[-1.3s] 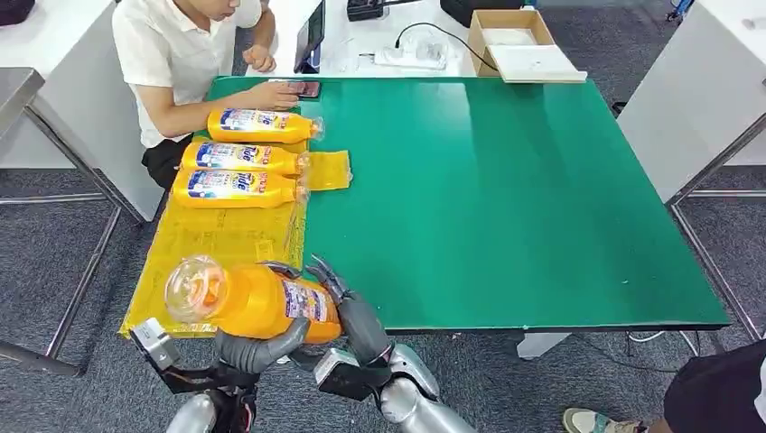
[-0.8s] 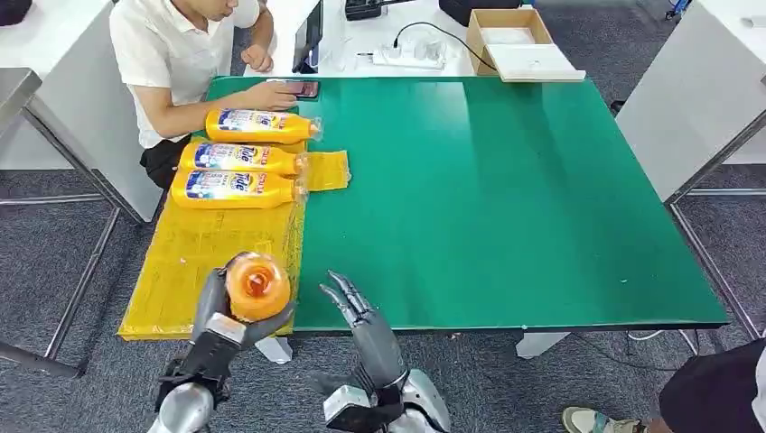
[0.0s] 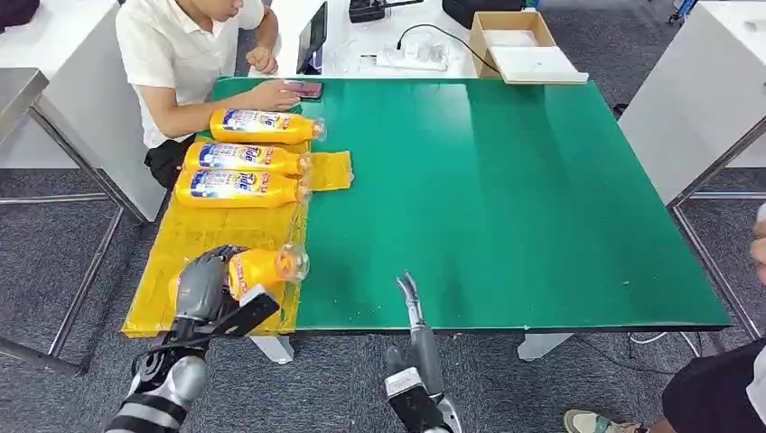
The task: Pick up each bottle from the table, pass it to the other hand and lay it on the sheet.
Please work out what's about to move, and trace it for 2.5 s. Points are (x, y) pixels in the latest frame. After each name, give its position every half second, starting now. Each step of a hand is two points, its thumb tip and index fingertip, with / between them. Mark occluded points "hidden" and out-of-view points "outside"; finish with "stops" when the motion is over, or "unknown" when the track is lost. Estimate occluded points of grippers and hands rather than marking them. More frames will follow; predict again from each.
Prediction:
orange detergent bottle: (237, 275) (244, 255) (247, 253) stops
left robot hand: (247, 294)/(243, 249) (264, 269)/(260, 227) (282, 269)/(274, 221) (301, 274)/(277, 216) (288, 281)/(243, 220) (274, 287)/(208, 224)
right robot hand: (393, 350)/(400, 279) (371, 345)/(374, 280) (366, 344)/(368, 283) (372, 344)/(376, 280) (388, 342)/(394, 273) (403, 340)/(412, 265)
human hand (person in white shirt) on the left: (287, 83)/(303, 87) (286, 85)/(301, 89) (286, 86)/(297, 92) (287, 79)/(295, 86) (285, 64)/(294, 71) (284, 50)/(293, 57)
human hand (person in white shirt) on the right: (257, 61)/(267, 67) (262, 62)/(271, 68) (270, 69)/(280, 73) (274, 69)/(283, 74) (260, 61)/(268, 66) (247, 52)/(254, 59)
bystander's hand: (764, 220)/(754, 231) (739, 235)/(707, 248) (764, 224)/(744, 233) outside outside outside

